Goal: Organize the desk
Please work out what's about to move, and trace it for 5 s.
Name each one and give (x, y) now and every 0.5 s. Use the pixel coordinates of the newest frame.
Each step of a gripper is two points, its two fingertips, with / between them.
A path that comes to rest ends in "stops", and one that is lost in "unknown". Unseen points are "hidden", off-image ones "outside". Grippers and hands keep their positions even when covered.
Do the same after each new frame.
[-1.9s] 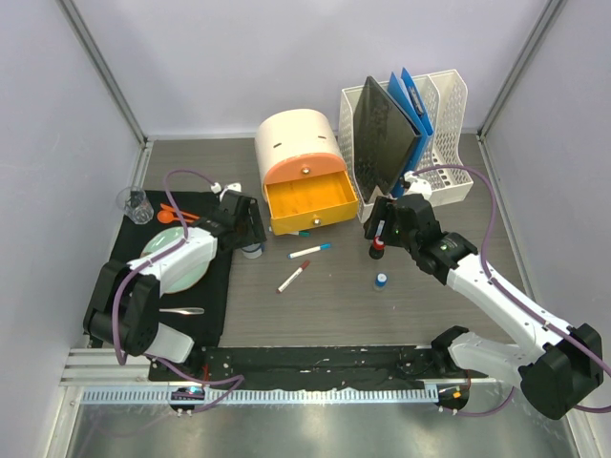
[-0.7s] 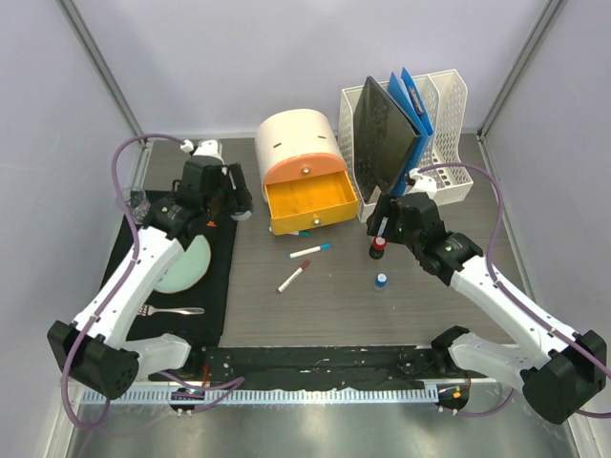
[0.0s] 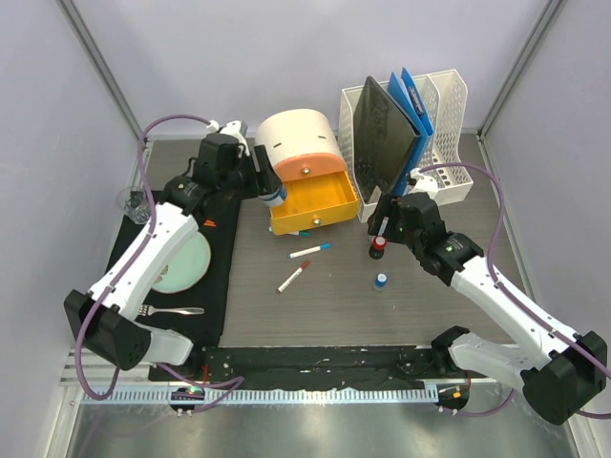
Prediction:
round jar with blue-white patterned lid: (273, 194) (291, 193) (289, 197) (287, 201) stops
robot's left gripper: (257, 186)/(280, 182) (274, 183)/(299, 180) (277, 188)/(303, 186) (278, 193)/(303, 192) (276, 194)/(301, 193) (276, 197)/(301, 196) (276, 198)/(301, 198) (276, 198)/(301, 198) (274, 198)/(302, 197) (272, 193)/(304, 192) (249, 193)/(285, 189)
robot's right gripper: (370, 219)/(397, 224) (371, 219)/(398, 224) (372, 220)/(400, 226) (374, 221)/(401, 226) (376, 222)/(403, 227) (376, 222)/(403, 227) (377, 221)/(404, 227) (377, 222)/(403, 227) (376, 222)/(403, 227) (378, 221)/(405, 227) (378, 222)/(409, 229)

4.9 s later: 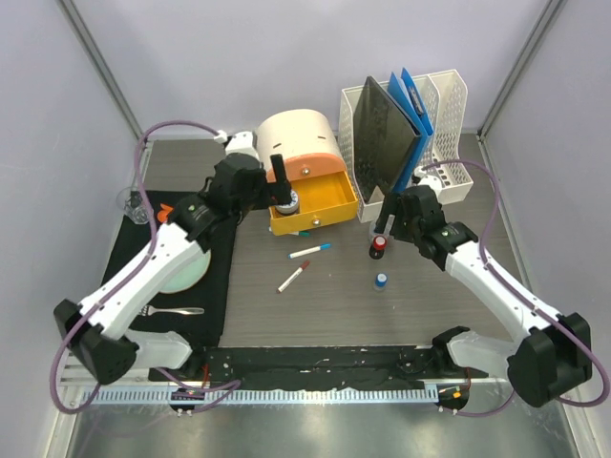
small clear plastic jar: (379, 231) (379, 231) (379, 231) (379, 231) (379, 231) (378, 230) (380, 222) (383, 217) (383, 208) (372, 197) (346, 191)
robot's left gripper: (253, 189)/(290, 185) (220, 215)/(257, 210) (208, 227)/(243, 219) (212, 231)/(246, 224) (214, 234)/(248, 226) (215, 235)/(249, 227) (210, 234)/(244, 229) (210, 235)/(245, 234) (201, 231)/(237, 231) (195, 231)/(230, 229) (190, 231)/(225, 228)
robot's right gripper: (379, 222)/(410, 229) (372, 220)/(403, 224) (369, 224)/(398, 228) (371, 224)/(393, 226) (370, 225)/(394, 227) (371, 226)/(391, 228) (374, 213)/(395, 216) (379, 210)/(401, 213) (379, 199)/(401, 202) (373, 187)/(394, 190) (336, 181)/(358, 180)

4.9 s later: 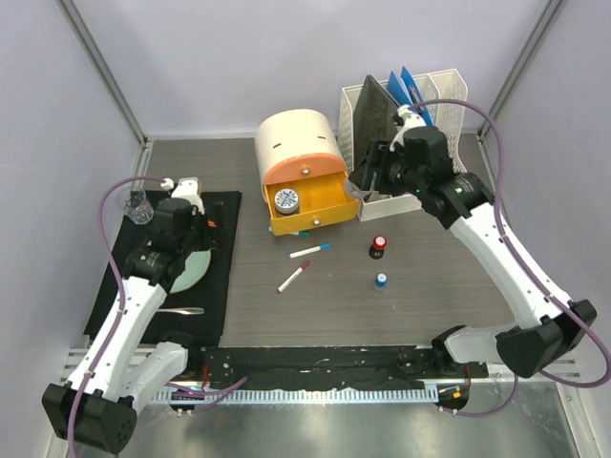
small clear plastic jar: (357, 188) (324, 194) (319, 190) (316, 195) (313, 198) stops
robot's right gripper: (353, 177)/(374, 178) (318, 186)/(340, 184) (310, 183)/(332, 181) (307, 187)/(329, 185) (304, 193)/(326, 190) (303, 194)/(324, 191) (303, 195)/(324, 191) (299, 194)/(326, 190) (315, 172)/(345, 169) (363, 195)/(401, 194) (372, 257)/(408, 258)

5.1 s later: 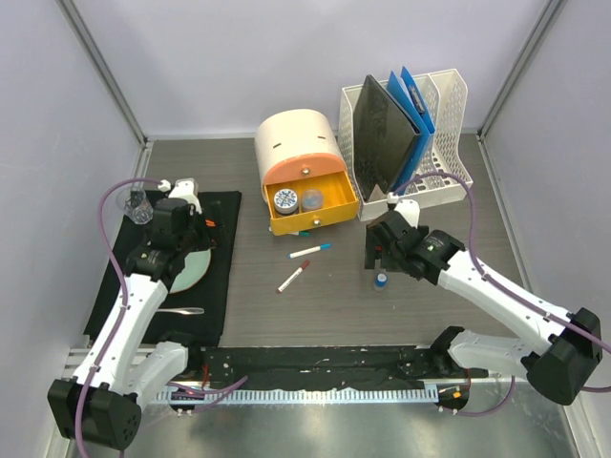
blue-topped stamp: (380, 281) (380, 281) (380, 281) (380, 281) (380, 281) (380, 281) hidden hidden (337, 183) (332, 186) (331, 188)
robot's right gripper: (372, 259)/(407, 260) (378, 274)/(392, 275) (370, 273)/(389, 275) (372, 277)/(389, 278) (374, 277)/(387, 278) (377, 277)/(387, 277) (368, 230)/(378, 230) (345, 180)/(356, 180) (334, 176)/(344, 175) (328, 181)/(338, 180) (327, 185)/(337, 184)

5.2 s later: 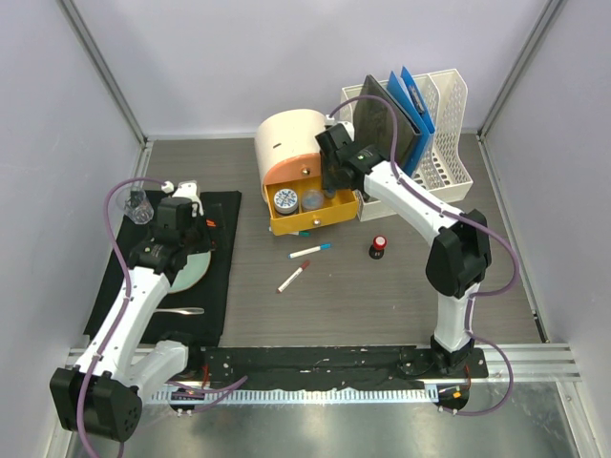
robot's right gripper: (327, 184)/(337, 183) (329, 184)/(338, 183) (326, 183)/(339, 182) (325, 183)/(342, 182) (324, 177)/(346, 176) (356, 190)/(387, 192) (369, 239)/(404, 242) (369, 239)/(398, 242) (370, 241)/(394, 243) (371, 242)/(390, 243) (373, 241)/(389, 243)

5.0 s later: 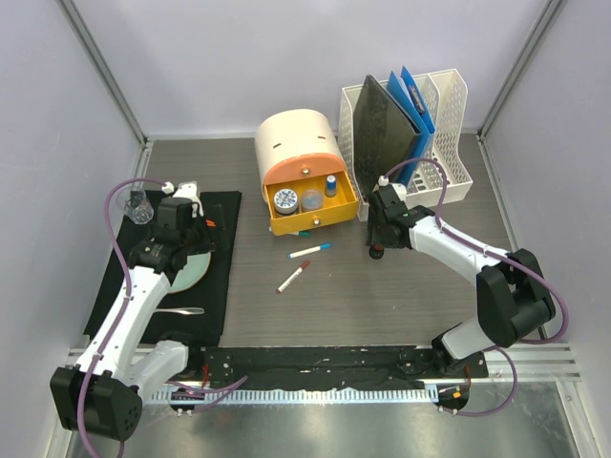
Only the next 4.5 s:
red-topped black stamp: (377, 248) (379, 249) (376, 249) (372, 249) (376, 237) (374, 205) (363, 193) (349, 190) (342, 190) (339, 194)
robot's right gripper: (373, 241)/(389, 243) (375, 243)/(388, 244) (375, 242)/(388, 243) (370, 242)/(383, 243) (373, 236)/(387, 236) (377, 195)/(391, 194) (355, 182)/(369, 181) (344, 182)/(358, 181) (339, 185)/(353, 183) (333, 188)/(347, 185)

